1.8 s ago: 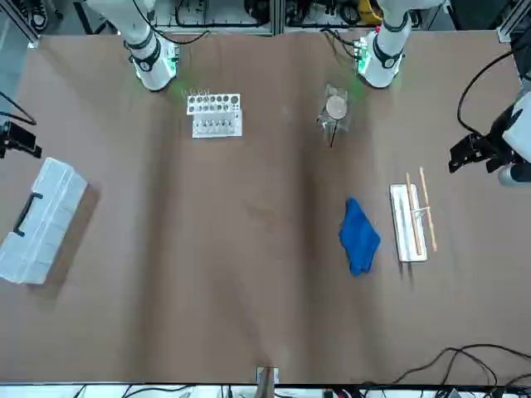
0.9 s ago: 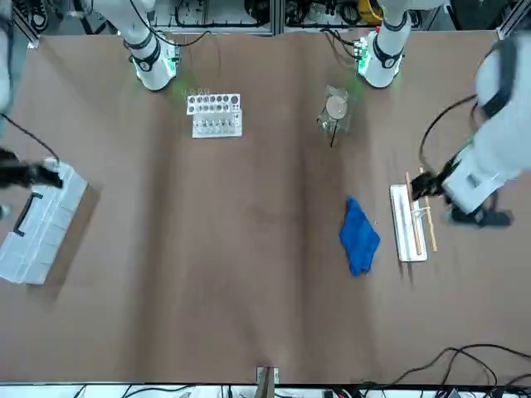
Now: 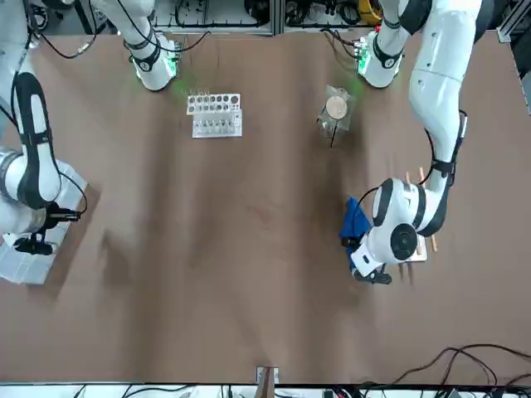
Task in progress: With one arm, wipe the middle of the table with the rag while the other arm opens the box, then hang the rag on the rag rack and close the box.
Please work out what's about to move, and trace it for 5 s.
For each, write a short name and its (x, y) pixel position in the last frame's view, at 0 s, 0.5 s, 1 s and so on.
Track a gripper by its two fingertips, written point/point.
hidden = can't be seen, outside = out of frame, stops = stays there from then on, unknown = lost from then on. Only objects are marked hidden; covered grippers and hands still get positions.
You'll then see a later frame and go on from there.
blue rag: (359, 236) (357, 234) (336, 232) (295, 231) (278, 226) (301, 235) (337, 233) (367, 228) (396, 222) (425, 216) (433, 216)
left gripper: (45, 222)/(30, 222) (37, 219)/(23, 217) (30, 216)/(23, 215) (29, 216)/(23, 214) (21, 213)/(16, 211) (5, 208)/(3, 207) (2, 207)/(0, 206) (5, 208)/(0, 207) (9, 209)/(0, 208) (13, 210)/(0, 209) (27, 190)/(7, 188)
right gripper: (349, 240)/(367, 247) (352, 238)/(358, 241) (329, 232)/(335, 235) (289, 227)/(295, 231) (274, 222)/(281, 225) (299, 230)/(305, 233) (337, 235)/(343, 238) (367, 229)/(373, 233) (396, 221)/(400, 225) (425, 212)/(428, 217) (432, 213)/(434, 218)

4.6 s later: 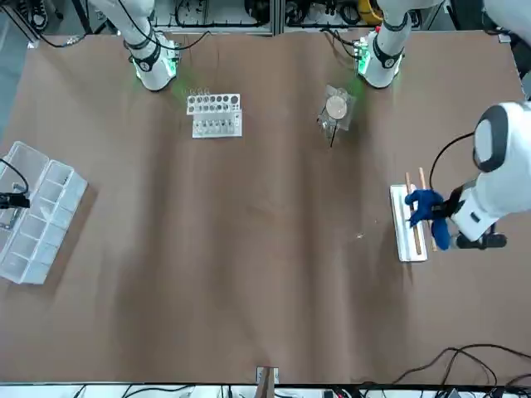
blue rag: (431, 215) (433, 216) (435, 218) (436, 220) (435, 222) (431, 226) stops
left gripper: (13, 211)/(0, 209) (31, 184)/(8, 183) (49, 158)/(17, 158) (54, 144)/(18, 143) (53, 142)/(17, 141) (53, 147)/(17, 145) (53, 150)/(17, 148) (52, 150)/(17, 148) outside outside outside
right gripper: (431, 211)/(433, 216) (432, 213)/(434, 218) (433, 215)/(436, 220) (433, 218)/(435, 223) (431, 221)/(434, 226) (427, 224)/(430, 229) (423, 226)/(427, 232) (413, 232)/(424, 238) (393, 244)/(416, 251) (395, 229)/(428, 235) (431, 174)/(471, 175)

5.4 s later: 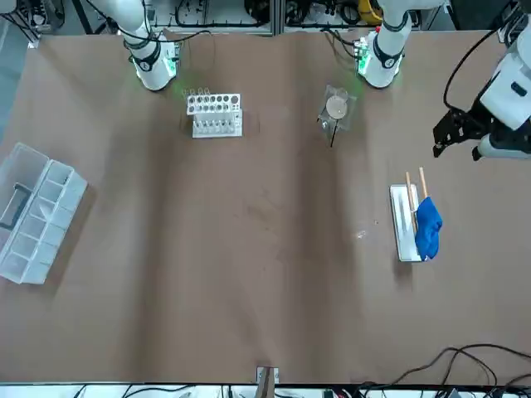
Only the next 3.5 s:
left gripper: outside outside outside (42, 197)/(41, 212) (43, 197)/(39, 214) (27, 200)/(24, 208) (33, 190)/(18, 193) (44, 175)/(16, 177)
right gripper: (436, 157)/(475, 160) (436, 159)/(474, 163) (439, 161)/(476, 164) (441, 163)/(479, 166) (442, 165)/(480, 167) (443, 166)/(482, 168) (445, 167)/(484, 169) (447, 169)/(485, 170)

